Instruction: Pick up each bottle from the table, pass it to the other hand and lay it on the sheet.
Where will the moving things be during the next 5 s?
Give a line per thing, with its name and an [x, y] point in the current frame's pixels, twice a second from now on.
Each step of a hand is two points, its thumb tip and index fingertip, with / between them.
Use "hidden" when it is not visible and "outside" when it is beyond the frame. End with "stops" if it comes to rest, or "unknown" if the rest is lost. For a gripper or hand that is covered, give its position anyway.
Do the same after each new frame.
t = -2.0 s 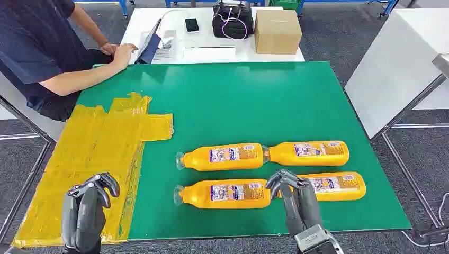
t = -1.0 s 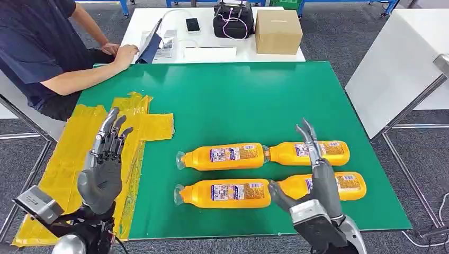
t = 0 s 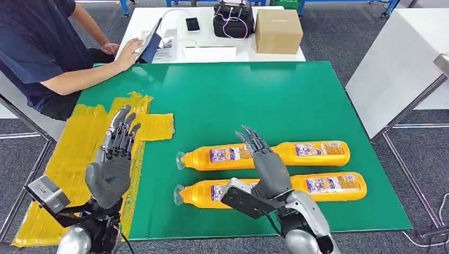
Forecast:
orange detergent bottle: [225, 194] [226, 194] [227, 194] [227, 194] [225, 194] [221, 180] [224, 169] [240, 145] [213, 137] [184, 144] [166, 150]
left robot hand: [100, 150]/[128, 106] [109, 149]/[136, 108] [119, 147]/[145, 110] [122, 145]/[148, 108] [126, 139]/[154, 101] [110, 144]/[137, 108] [96, 151]/[119, 117] [127, 160]/[133, 120] [160, 171]/[149, 119] [167, 166]/[153, 125] [167, 160]/[155, 122]
right robot hand: [233, 182]/[236, 133] [230, 190]/[230, 149] [226, 198]/[225, 164] [227, 203]/[224, 173] [231, 204]/[228, 176] [229, 196]/[233, 172] [229, 199]/[243, 166] [234, 177]/[259, 138] [223, 168]/[230, 127] [201, 170]/[204, 129] [185, 177]/[184, 135]
human hand on the left: [131, 44]/[143, 41] [124, 40]/[134, 38] [117, 36]/[126, 36] [111, 34]/[120, 34] [113, 39]/[121, 39] [112, 37]/[120, 38] [112, 36]/[120, 37] [112, 39]/[122, 40] [112, 39]/[122, 40] [112, 39]/[122, 39] [112, 36]/[121, 36]

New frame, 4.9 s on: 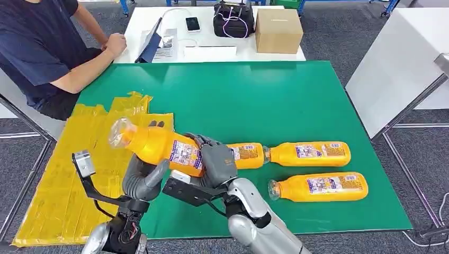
orange detergent bottle: [167, 149] [164, 151] [153, 143] [145, 141] [151, 150] [153, 159] [154, 161] [156, 163] [161, 170] [165, 173] [167, 174]
left robot hand: [167, 161]/[154, 121] [166, 155]/[157, 125] [162, 148]/[146, 115] [154, 150]/[141, 113] [156, 160]/[157, 129] [160, 170]/[166, 142] [159, 172]/[164, 145] [159, 175]/[160, 147] [161, 176]/[150, 149] [165, 170]/[150, 140] [170, 159]/[157, 125]
right robot hand: [185, 177]/[185, 135] [182, 178]/[181, 136] [189, 168]/[199, 129] [208, 162]/[227, 128] [232, 162]/[254, 136] [226, 160]/[247, 132] [221, 160]/[240, 133] [217, 162]/[233, 134] [217, 166]/[227, 139] [223, 169]/[232, 142] [234, 171]/[243, 145]
human hand on the left: [112, 36]/[121, 36] [112, 36]/[121, 36] [112, 36]/[121, 36] [112, 37]/[122, 37] [112, 36]/[121, 36] [112, 38]/[122, 38] [111, 37]/[120, 37] [110, 36]/[119, 36] [111, 35]/[119, 35] [115, 42]/[125, 43] [123, 54]/[134, 56]

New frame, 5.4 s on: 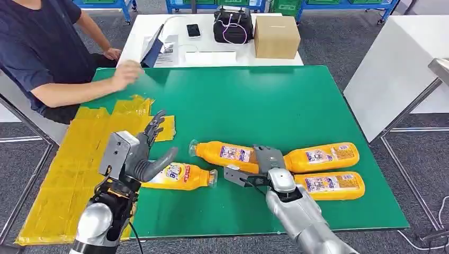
orange detergent bottle: [168, 175] [165, 175] [135, 106] [136, 48] [142, 46] stops
orange detergent bottle: [234, 156] [233, 154] [231, 122] [214, 113] [177, 133] [154, 134] [145, 138] [137, 141] [126, 152] [116, 179] [124, 188]
left robot hand: [175, 150]/[163, 112] [141, 145]/[153, 117] [136, 150]/[143, 121] [156, 161]/[146, 119] [164, 160]/[141, 119] [159, 155]/[137, 121] [157, 151]/[136, 119] [155, 147]/[135, 117] [142, 163]/[128, 125] [134, 193]/[133, 159] [148, 202]/[143, 162]
right robot hand: [243, 173]/[253, 147] [245, 173]/[256, 146] [241, 155]/[258, 120] [228, 154]/[243, 114] [203, 162]/[205, 129] [184, 167]/[187, 127] [186, 171]/[193, 130] [189, 175]/[200, 133] [216, 180]/[234, 138] [266, 182]/[292, 135] [291, 185]/[312, 136]
human hand on the left: [130, 64]/[142, 67] [124, 148]/[140, 145] [110, 102]/[128, 112] [128, 59]/[143, 70] [133, 56]/[143, 63] [105, 38]/[116, 48] [106, 42]/[116, 50] [106, 45]/[115, 52] [106, 47]/[115, 53] stops

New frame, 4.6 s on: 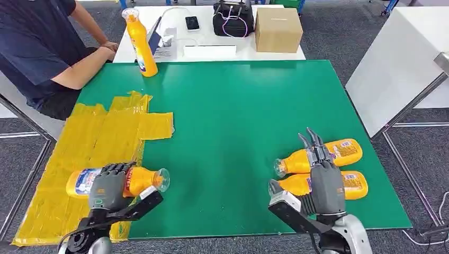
orange detergent bottle: [115, 182] [125, 189] [130, 190] [134, 191] [138, 191] [136, 188] [135, 186] [127, 167] [107, 83] [114, 51] [125, 52]
orange detergent bottle: [320, 187] [320, 187] [320, 187] [320, 187] [320, 187] [320, 187] [320, 187] [320, 187] [320, 185] [326, 186] [332, 191]
left robot hand: [133, 196]/[135, 163] [150, 203]/[144, 162] [146, 200]/[135, 159] [143, 197]/[126, 157] [139, 194]/[118, 154] [137, 191]/[114, 152] [134, 187]/[110, 149] [133, 185]/[107, 147] [134, 184]/[108, 147] [136, 180]/[110, 143] [141, 176]/[116, 138]
right robot hand: [272, 182]/[299, 134] [294, 186]/[314, 136] [307, 198]/[327, 153] [321, 210]/[341, 170] [330, 219]/[351, 183] [324, 213]/[345, 179] [319, 208]/[339, 176] [312, 202]/[331, 173] [305, 198]/[324, 169] [313, 201]/[327, 171] [324, 204]/[333, 177]
human hand on the left: [106, 48]/[115, 53] [106, 49]/[115, 55] [106, 49]/[115, 54] [106, 48]/[115, 54] [104, 56]/[114, 62] [95, 99]/[109, 101] [86, 142]/[103, 141] [82, 156]/[98, 163] [97, 83]/[112, 103] [110, 65]/[128, 76] [117, 67]/[132, 77]

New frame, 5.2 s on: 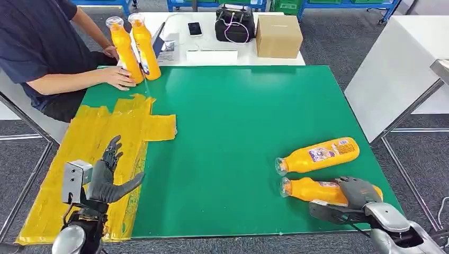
orange detergent bottle: [334, 192] [309, 175] [255, 124] [224, 116] [198, 108] [189, 110] [179, 122] [171, 138] [170, 139] [172, 138] [175, 138]
orange detergent bottle: [320, 155] [312, 150] [319, 152] stops
left robot hand: [143, 174]/[119, 136] [138, 180]/[122, 143] [161, 179]/[147, 124] [178, 178]/[162, 116] [189, 169]/[179, 115] [190, 165]/[177, 119] [188, 165]/[170, 122] [183, 168]/[161, 130] [181, 168]/[160, 130] [183, 167]/[162, 129] [185, 164]/[165, 128]
right robot hand: [326, 204]/[335, 180] [310, 191]/[316, 168] [252, 148]/[269, 122] [222, 144]/[241, 117] [200, 140]/[216, 111] [193, 141]/[205, 111] [188, 149]/[194, 118] [181, 161]/[186, 131] [181, 162]/[186, 133] [181, 161]/[187, 132] [181, 159]/[189, 131]
human hand on the left: [118, 67]/[133, 77] [91, 29]/[102, 32] [104, 46]/[112, 52] stops

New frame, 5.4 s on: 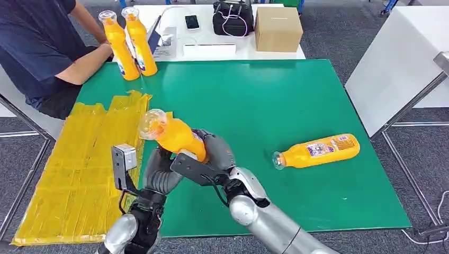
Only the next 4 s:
left robot hand: [186, 162]/[167, 127] [187, 161]/[168, 127] [188, 160]/[170, 125] [189, 159]/[171, 122] [189, 157]/[172, 119] [182, 147]/[175, 110] [166, 143]/[157, 106] [147, 145]/[124, 106] [132, 142]/[97, 105]
right robot hand: [180, 158]/[191, 130] [181, 158]/[192, 130] [180, 158]/[193, 128] [178, 160]/[193, 124] [176, 161]/[194, 119] [183, 176]/[194, 139] [214, 184]/[224, 148] [259, 184]/[274, 146] [293, 185]/[311, 145]

